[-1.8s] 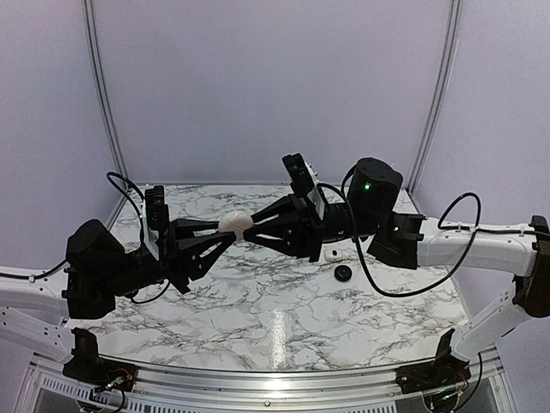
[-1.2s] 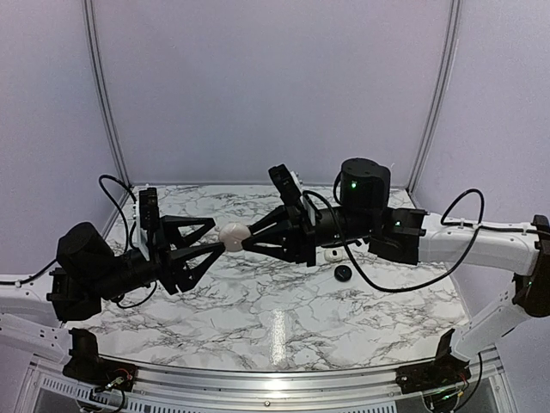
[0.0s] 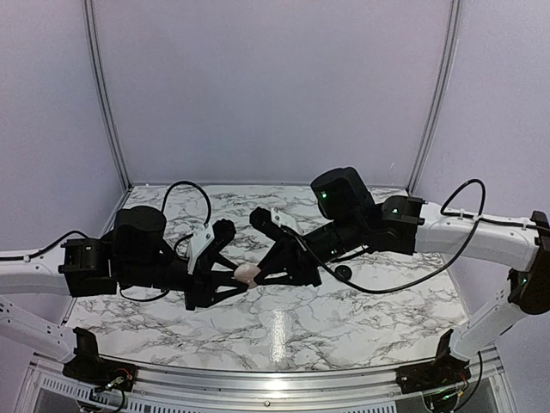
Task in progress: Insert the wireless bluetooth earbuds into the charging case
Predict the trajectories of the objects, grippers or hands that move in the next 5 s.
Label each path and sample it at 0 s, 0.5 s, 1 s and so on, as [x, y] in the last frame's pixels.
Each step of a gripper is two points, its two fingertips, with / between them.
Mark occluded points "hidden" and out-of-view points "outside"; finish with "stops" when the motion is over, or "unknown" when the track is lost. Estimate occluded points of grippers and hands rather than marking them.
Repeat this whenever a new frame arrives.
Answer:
pink charging case: [247, 275] [243, 263] [240, 246] [241, 242] [244, 244] [244, 244] [243, 244] [244, 246] [245, 252] [247, 260] [248, 260]
robot's left gripper: [241, 273]/[246, 288] [242, 269]/[245, 276] [237, 245]/[239, 253] [240, 242]/[242, 250] [242, 245]/[244, 253] [242, 245]/[244, 253] [242, 244]/[244, 252] [236, 235]/[241, 253] [237, 238]/[243, 252] [243, 251]/[246, 262] [247, 257]/[248, 265]
robot's right gripper: [257, 282]/[257, 274] [259, 276]/[259, 262] [265, 255]/[263, 235] [252, 263]/[250, 246] [250, 256]/[248, 245] [249, 258]/[247, 246] [248, 255]/[247, 248] [249, 259]/[248, 252] [250, 264]/[249, 256] [251, 271]/[251, 263] [252, 273]/[251, 264]

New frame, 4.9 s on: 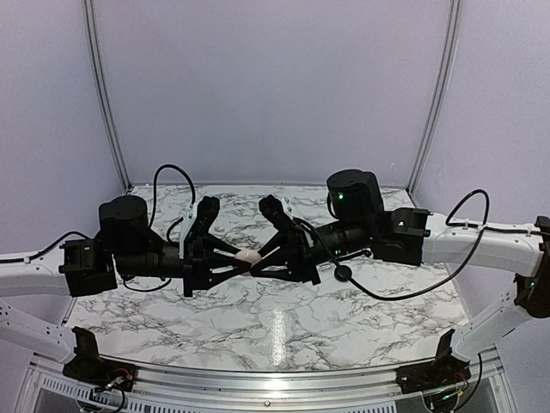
pink charging case: [248, 261] [247, 255] [247, 253] [247, 253] [248, 256] [267, 254] [294, 250] [295, 250] [293, 251] stops
robot's left gripper: [247, 257]/[248, 265] [245, 250]/[247, 258] [246, 249]/[247, 258] [237, 242]/[241, 262] [230, 231]/[238, 247] [213, 212]/[229, 221] [185, 210]/[201, 209] [203, 219]/[215, 217] [212, 223]/[223, 223] [216, 229]/[221, 230] [216, 258]/[220, 259]
robot's right gripper: [252, 272]/[251, 265] [253, 272]/[251, 255] [251, 267]/[250, 258] [251, 267]/[250, 259] [253, 269]/[252, 261] [267, 270]/[266, 262] [297, 264]/[298, 256] [298, 263]/[298, 254] [296, 266]/[297, 257] stops

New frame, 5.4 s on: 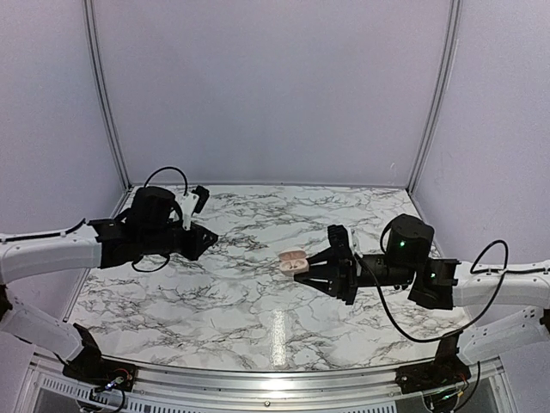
small pale earbud: [213, 243] [218, 224] [223, 297] [208, 322] [209, 330] hidden [212, 335] [212, 335] hidden hidden hidden
robot's left gripper: [212, 237]/[216, 239] [217, 213]/[221, 216] [224, 289]/[227, 292] [208, 315]/[211, 318] [213, 325]/[216, 329] [220, 323]/[224, 337] [217, 310]/[230, 330] [206, 314]/[223, 330] [204, 327]/[219, 340] [203, 328]/[212, 337] [199, 328]/[207, 337]

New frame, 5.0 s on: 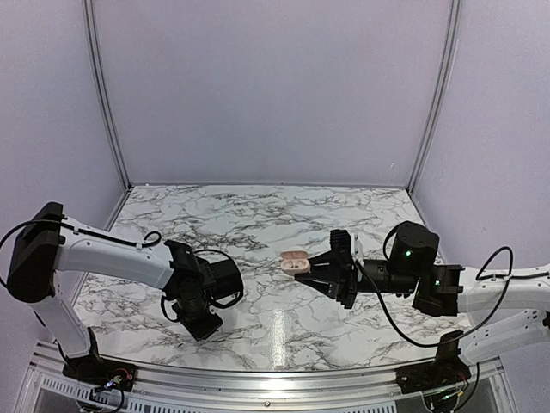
pink charging case: [295, 263] [302, 259] [311, 254] [311, 254] [304, 256] [303, 246] [297, 250] [295, 251] [295, 251] [298, 249] [299, 248]
small pale earbud: hidden hidden hidden hidden [223, 268] [220, 222] [268, 244] [282, 245] [289, 246] [294, 244] [295, 243]
robot's left gripper: [199, 328]/[207, 337] [214, 323]/[221, 333] [216, 328]/[220, 334] [215, 328]/[218, 332] [226, 260]/[230, 264] [220, 211]/[222, 216] [270, 236]/[272, 243] [285, 239]/[286, 247] [293, 242]/[295, 249] [297, 239]/[298, 246] [297, 236]/[299, 243]
robot's right gripper: [296, 276]/[298, 266] [303, 272]/[304, 263] [311, 268]/[312, 258] [312, 267]/[313, 258] [305, 268]/[307, 259] [302, 260]/[304, 249] [296, 264]/[297, 253] [293, 265]/[293, 254] [292, 266]/[292, 255] [296, 264]/[296, 253] [298, 263]/[297, 253]

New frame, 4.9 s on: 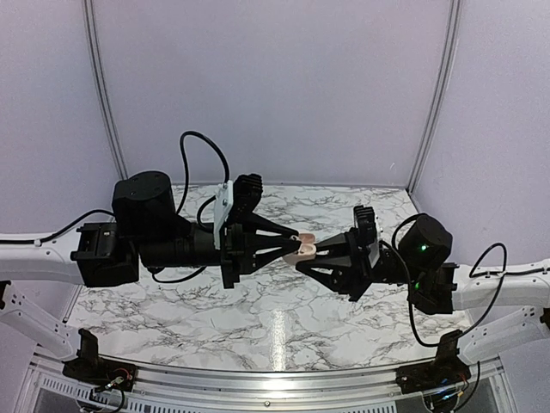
pink charging case: [299, 249] [301, 244] [299, 244] [298, 245] [298, 241] [299, 233] [291, 230] [288, 232] [288, 235] [290, 239] [295, 239]
small pale earbud: [295, 244] [296, 237] [293, 242] [291, 245] [292, 243] [296, 235] [285, 231] [282, 233] [282, 235] [283, 238] [288, 236]
robot's left gripper: [297, 237]/[299, 245] [297, 230]/[299, 238] [295, 236]/[297, 244] [291, 239]/[294, 248] [282, 232]/[290, 258] [265, 229]/[281, 268] [268, 217]/[295, 255] [262, 210]/[292, 243] [257, 208]/[285, 239] [258, 212]/[283, 245] [252, 213]/[274, 244]
robot's right gripper: [298, 264]/[296, 253] [299, 259]/[298, 248] [297, 261]/[296, 251] [295, 263]/[294, 253] [295, 258]/[294, 249] [299, 250]/[299, 240] [288, 244]/[290, 236] [287, 248]/[288, 239] [287, 251]/[288, 242] [289, 258]/[289, 248] [294, 253]/[294, 244]

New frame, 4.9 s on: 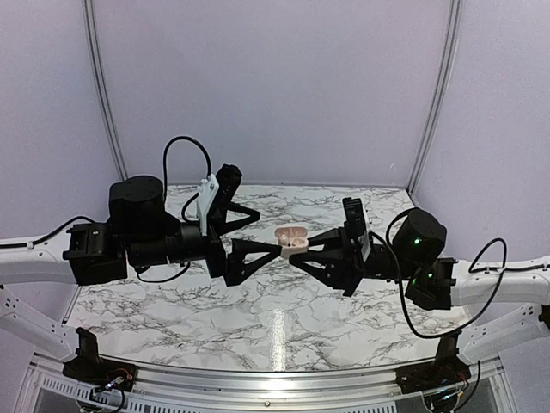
pink charging case: [291, 242] [322, 217] [324, 220] [325, 222] [324, 222] [321, 226] [319, 229] stops
small pale earbud: [284, 239] [315, 214] [318, 217] [318, 219] [318, 219] [315, 222] [313, 225] [312, 225] stops
small pale earbud: [252, 238] [252, 238] [252, 238] hidden hidden hidden hidden [203, 293] hidden hidden hidden
robot's left gripper: [258, 215]/[279, 249] [224, 204]/[249, 214] [238, 225]/[255, 228] [241, 237]/[253, 237] [246, 238]/[255, 239] [236, 248]/[240, 249] [201, 277]/[205, 279] [194, 288]/[203, 294] [193, 279]/[207, 285] [195, 286]/[210, 291] [206, 288]/[220, 293]
robot's right gripper: [291, 257]/[291, 248] [319, 230]/[321, 224] [322, 233]/[325, 228] [322, 234]/[325, 229] [322, 235]/[325, 229] [319, 238]/[322, 232] [318, 240]/[320, 234] [317, 242]/[319, 236] stops

